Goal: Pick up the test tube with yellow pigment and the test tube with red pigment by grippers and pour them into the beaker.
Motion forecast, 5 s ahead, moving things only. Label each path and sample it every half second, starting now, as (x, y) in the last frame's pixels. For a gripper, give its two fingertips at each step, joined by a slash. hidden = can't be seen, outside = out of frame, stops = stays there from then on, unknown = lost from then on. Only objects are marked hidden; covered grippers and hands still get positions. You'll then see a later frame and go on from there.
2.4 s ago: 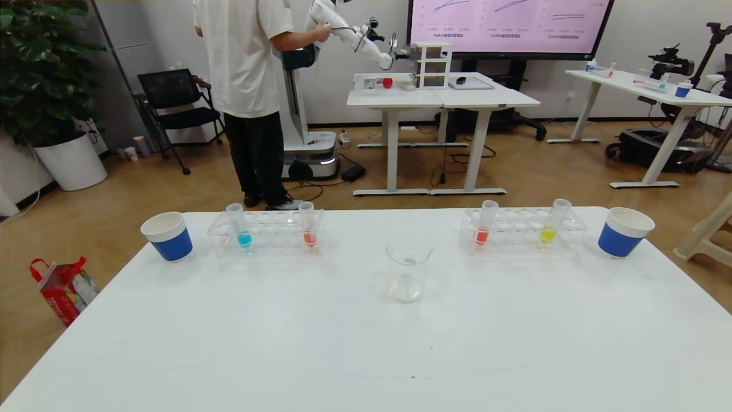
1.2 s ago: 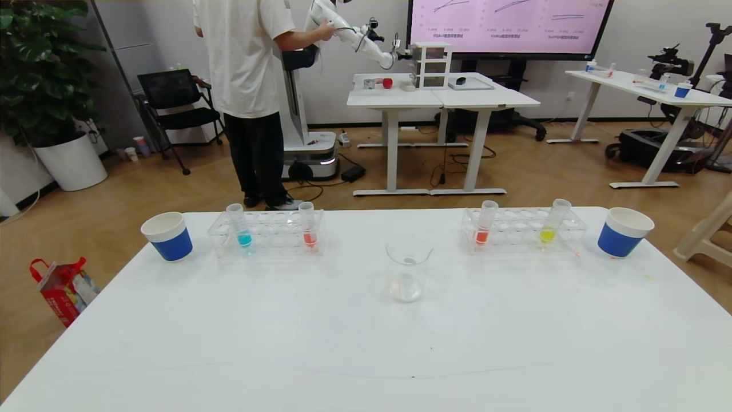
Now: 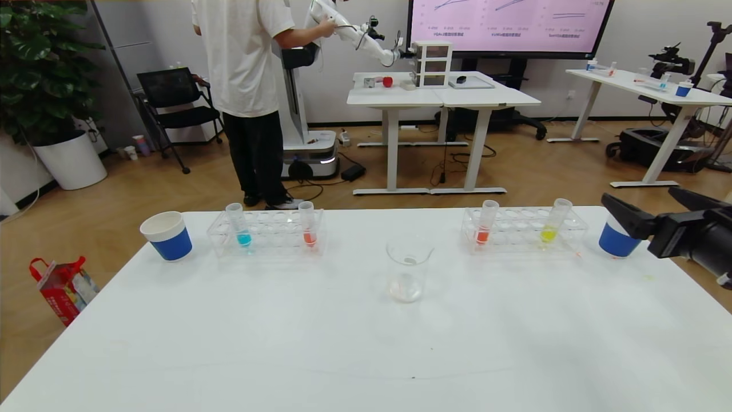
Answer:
test tube with yellow pigment: (555, 223) (555, 223) (555, 223) (555, 223) (555, 222) (560, 214) (545, 203) (515, 189) (484, 174) (456, 183) (435, 196)
robot's right gripper: (610, 191)/(672, 188) (571, 213)/(621, 211) (554, 215)/(596, 213) (543, 207)/(583, 204) (545, 204)/(574, 202) (555, 202)/(565, 201) (566, 178)/(577, 177) (564, 150)/(575, 148) (488, 146)/(498, 138) (440, 176)/(449, 164) (423, 190)/(430, 177)

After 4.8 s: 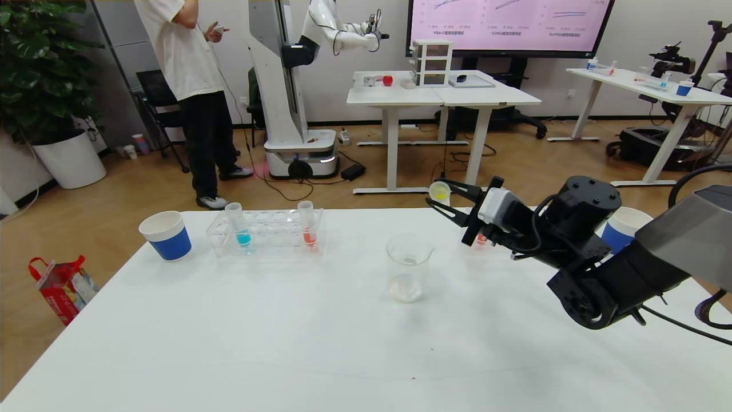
test tube with yellow pigment: (440, 193) (429, 199) (420, 203) (417, 202) (418, 201) (419, 201) (416, 199) (423, 184) (431, 166) (457, 167) (489, 174)
robot's right gripper: (429, 192)/(436, 179) (417, 197)/(423, 182) (409, 203)/(414, 189) (407, 206)/(411, 193) (406, 206)/(410, 194) (408, 207)/(412, 196) (405, 207)/(408, 197) (402, 204)/(405, 195) (409, 178)/(414, 165) (453, 129)/(467, 122) (483, 151)/(496, 148)

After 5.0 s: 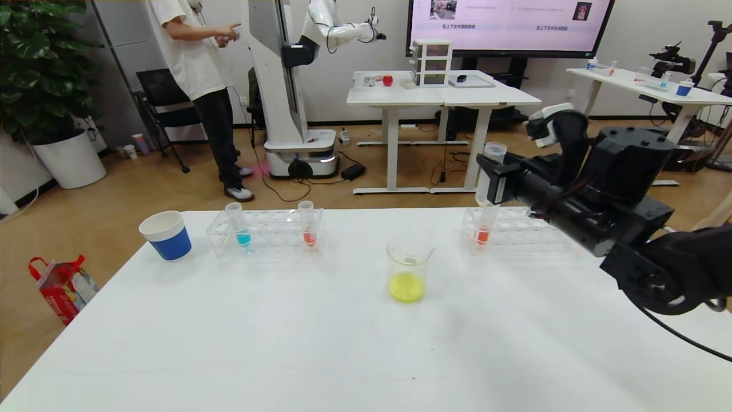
test tube with yellow pigment: (489, 174) (553, 148) (625, 155) (654, 169) (647, 192) (636, 209) (625, 218) (617, 224) stops
robot's right gripper: (483, 151)/(496, 148) (547, 120)/(561, 119) (624, 128)/(639, 128) (656, 145)/(671, 146) (643, 173)/(657, 174) (636, 186)/(649, 188) (613, 188)/(662, 192) (597, 173)/(646, 175) (545, 149)/(594, 148) (579, 115)/(639, 115) outside

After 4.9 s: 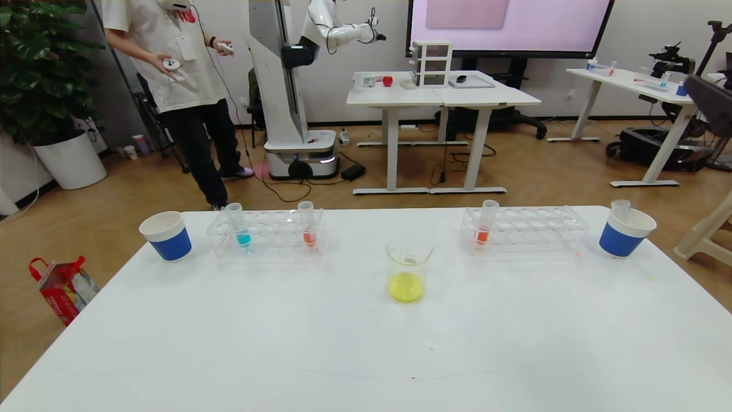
robot's left gripper: outside outside outside outside outside outside outside outside outside/(87, 270) (169, 202)/(240, 206) (272, 205)/(329, 210)
robot's right gripper: (694, 72)/outside outside outside outside outside stops

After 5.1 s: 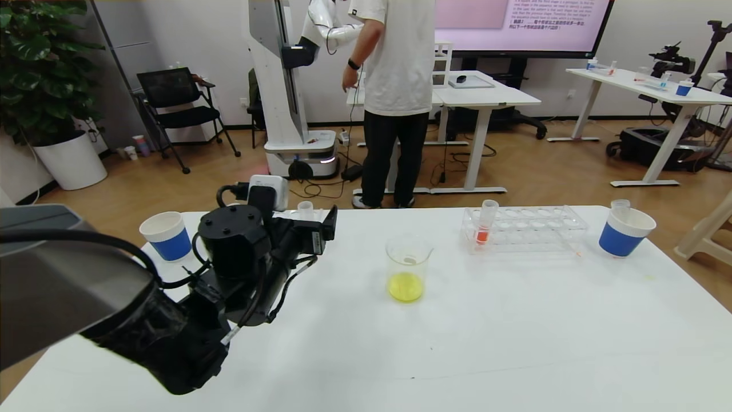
test tube with red pigment: (308, 225) (308, 225) (308, 225) (308, 225) (308, 221) (311, 201) (326, 175) (368, 173) (387, 184) (396, 190) (399, 195)
robot's left gripper: (277, 206)/(333, 210) (284, 204)/(331, 204) (292, 210)/(337, 211) (299, 208)/(328, 208) (309, 206)/(321, 205) (310, 182)/(323, 182) (321, 151)/(335, 152) (373, 147)/(386, 154) (407, 164)/(417, 177) (420, 176)/(426, 192) (424, 183)/(426, 198)

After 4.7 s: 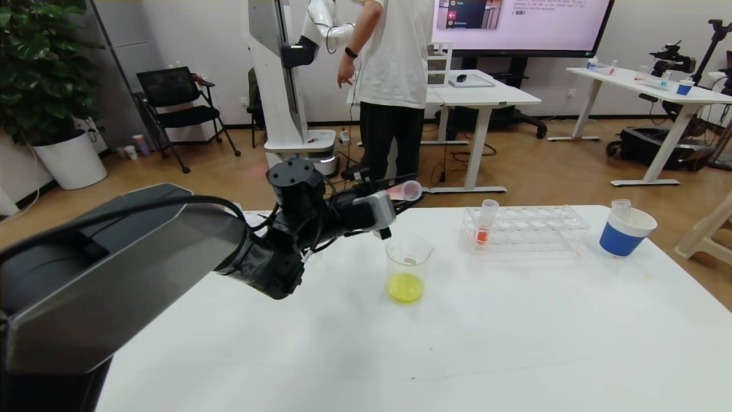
test tube with red pigment: (400, 192) (398, 197) (396, 201) (391, 202) (388, 200) (389, 200) (391, 200) (380, 195) (355, 182) (331, 178) (292, 169)
robot's left gripper: (421, 179)/(425, 195) (421, 187)/(424, 202) (416, 198)/(417, 211) (410, 198)/(410, 210) (410, 200)/(410, 211) (413, 207)/(412, 217) (414, 205)/(413, 216) (411, 189)/(413, 202) (358, 139)/(372, 145) (324, 153)/(338, 152) (292, 152)/(307, 151)

